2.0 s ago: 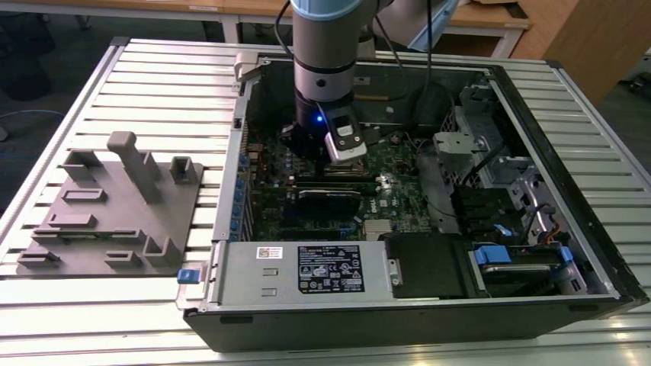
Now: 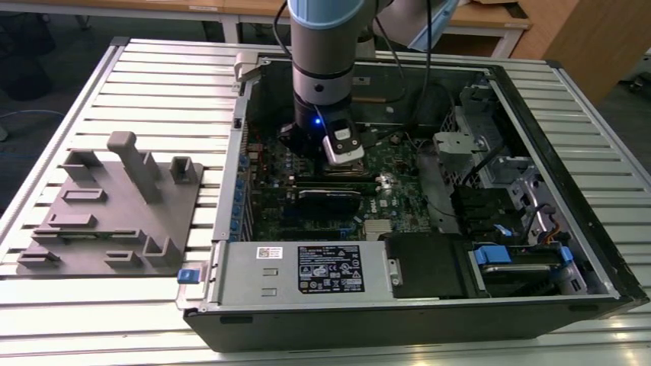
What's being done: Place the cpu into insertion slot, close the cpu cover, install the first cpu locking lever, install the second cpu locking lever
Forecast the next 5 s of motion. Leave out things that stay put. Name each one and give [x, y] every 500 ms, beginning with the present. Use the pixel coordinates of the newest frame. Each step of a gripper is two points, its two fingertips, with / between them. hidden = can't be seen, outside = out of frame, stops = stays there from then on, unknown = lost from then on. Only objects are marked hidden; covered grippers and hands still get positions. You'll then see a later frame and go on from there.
gripper: [318, 173]/[318, 173] [318, 172]/[318, 172] [318, 172]/[318, 172] [318, 169]/[318, 169] [319, 161]/[319, 161] [320, 153]/[320, 153] [321, 150]/[321, 150] [327, 150]/[327, 150] [332, 151]/[332, 151] [334, 154]/[334, 154] [334, 156]/[334, 156]

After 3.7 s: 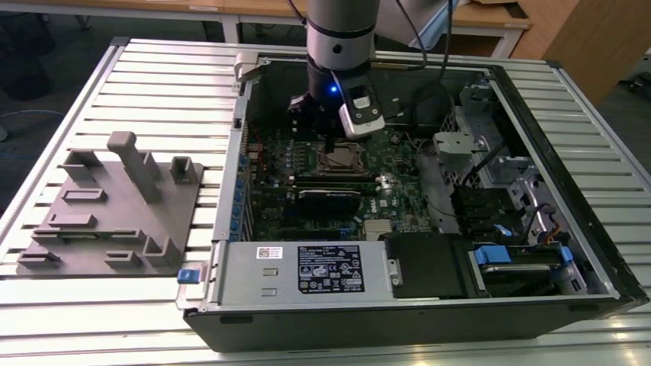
gripper: [330, 150]/[330, 150] [333, 152]/[333, 152] [334, 155]/[334, 155] [334, 158]/[333, 158] [332, 161]/[332, 161] [328, 163]/[328, 163] [327, 166]/[327, 166] [325, 168]/[325, 168] stops

